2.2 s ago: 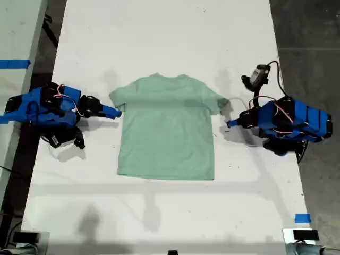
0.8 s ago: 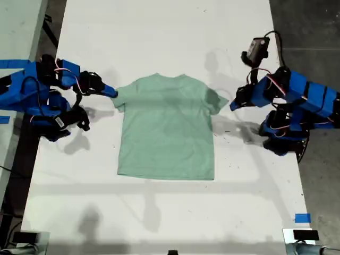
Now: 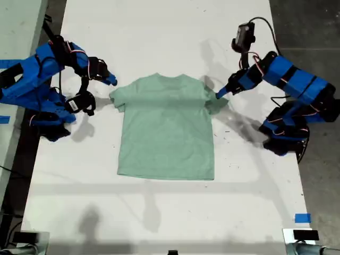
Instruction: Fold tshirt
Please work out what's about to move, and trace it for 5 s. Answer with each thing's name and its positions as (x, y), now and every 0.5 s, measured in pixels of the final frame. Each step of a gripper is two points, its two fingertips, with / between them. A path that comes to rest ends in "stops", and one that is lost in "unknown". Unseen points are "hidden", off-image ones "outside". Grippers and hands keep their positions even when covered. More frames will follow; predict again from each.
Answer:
mint green t-shirt: (167, 125) (170, 125) (174, 124) (181, 121) (176, 124) (176, 124) (176, 124) (175, 123) (167, 120) (161, 116) (162, 116)
left gripper: (116, 82)/(114, 84) (117, 85)/(115, 87) (118, 86)/(115, 88) (117, 87)/(115, 89) (118, 87)/(114, 89) (123, 88)/(111, 88) (131, 88)/(116, 88) (138, 91)/(128, 91) (131, 89)/(128, 90) (143, 79)/(141, 79) (143, 96)/(136, 95)
right gripper: (216, 97)/(229, 95) (218, 100)/(228, 99) (227, 99)/(229, 100) (221, 83)/(223, 85) (183, 98)/(187, 100) (175, 107)/(185, 108) (197, 96)/(210, 92) (203, 96)/(218, 93) (209, 98)/(225, 95) (210, 99)/(225, 97) (206, 113)/(221, 110)

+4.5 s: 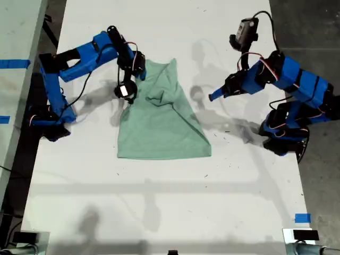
left gripper: (143, 79)/(141, 79) (143, 96)/(136, 95) (143, 114)/(131, 111) (142, 129)/(126, 124) (140, 129)/(124, 125) (138, 129)/(122, 126) (137, 130)/(121, 127) (137, 130)/(121, 127) (136, 131)/(120, 128) (136, 133)/(129, 133) (135, 130)/(132, 131)
right gripper: (210, 99)/(225, 97) (206, 113)/(221, 110) (203, 127)/(218, 122) (200, 138)/(215, 133) (202, 135)/(212, 132) (204, 132)/(209, 132) (190, 137)/(197, 136) (167, 148)/(179, 143) (179, 125)/(194, 121) (184, 125)/(199, 121) (185, 126)/(200, 122)

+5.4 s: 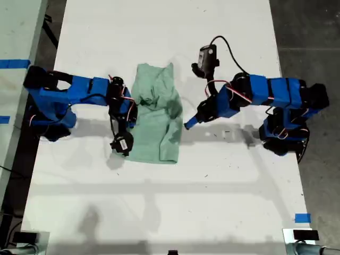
mint green t-shirt: (153, 115) (155, 114) (154, 114) (154, 114) (154, 114) (156, 116) (158, 119) (160, 122) (162, 112) (164, 105) (164, 105)
left gripper: (133, 126)/(131, 127) (155, 137)/(152, 135) (141, 125)/(123, 123) (136, 141)/(119, 138) (138, 150)/(121, 147) (140, 151)/(126, 149) (142, 150)/(133, 149) (144, 148)/(140, 149) (143, 85)/(132, 90) (137, 59)/(123, 64) (124, 108)/(120, 111)
right gripper: (185, 127)/(200, 123) (185, 130)/(201, 125) (185, 130)/(201, 125) (177, 141)/(191, 136) (170, 152)/(181, 147) (171, 151)/(178, 148) (175, 145)/(181, 144) (180, 139)/(183, 140) (181, 94)/(196, 98) (193, 75)/(212, 80) (223, 110)/(228, 113)

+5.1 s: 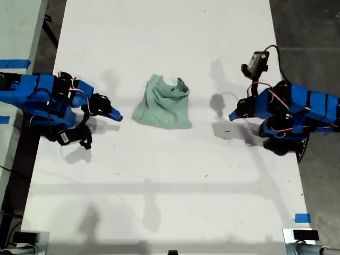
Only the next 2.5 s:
left gripper: (122, 118)/(119, 120) (116, 121)/(114, 123) stops
right gripper: (229, 117)/(232, 120) (212, 120)/(224, 120) (180, 123)/(184, 123) (178, 92)/(181, 94) (202, 70)/(204, 72) (230, 120)/(232, 122)

